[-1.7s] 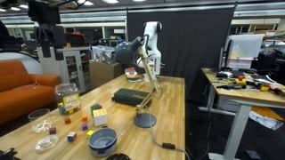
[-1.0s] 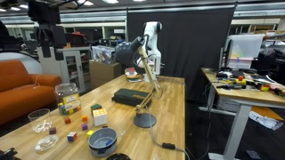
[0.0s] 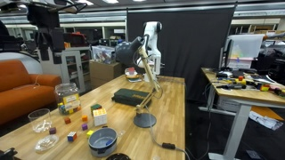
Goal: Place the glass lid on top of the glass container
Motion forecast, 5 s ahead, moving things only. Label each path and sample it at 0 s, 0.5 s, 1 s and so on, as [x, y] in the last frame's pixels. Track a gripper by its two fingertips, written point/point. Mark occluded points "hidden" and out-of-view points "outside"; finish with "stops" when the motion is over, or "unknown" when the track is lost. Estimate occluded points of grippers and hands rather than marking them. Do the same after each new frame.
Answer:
gripper: [59, 63]/[47, 61] [53, 75]/[39, 72] [49, 79]/[36, 75] [32, 107]/[20, 99] [32, 107]/[20, 98] [23, 119]/[11, 109] [24, 123]/[12, 114] [32, 125]/[21, 116] [40, 134]/[30, 126] [41, 133]/[30, 125] [44, 136]/[34, 129]

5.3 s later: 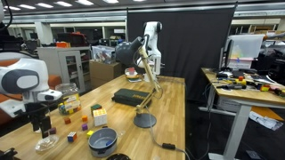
glass lid: [47, 143] [47, 143] [47, 143] [46, 141] [47, 141] [50, 135] [42, 114] [28, 106] [25, 104] [28, 103] [32, 104]
gripper: [46, 136]/[37, 130] [49, 140]/[41, 134] [51, 141]/[45, 135] [51, 137]/[49, 135] [51, 137]/[50, 135] [54, 133]/[52, 131] [48, 110]/[45, 108] [30, 100]/[26, 99] [29, 100]/[25, 100] [31, 100]/[27, 100] [37, 100]/[33, 100]

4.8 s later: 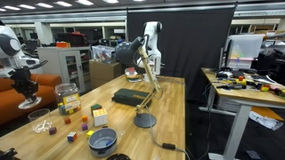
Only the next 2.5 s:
glass lid: [30, 103] [36, 106] [37, 110] [36, 111] [35, 112] [33, 113]
gripper: [35, 99]/[30, 99] [41, 103]/[37, 103] [42, 106]/[38, 106] [41, 109]/[37, 109] [40, 109]/[37, 109] [39, 110]/[33, 109]

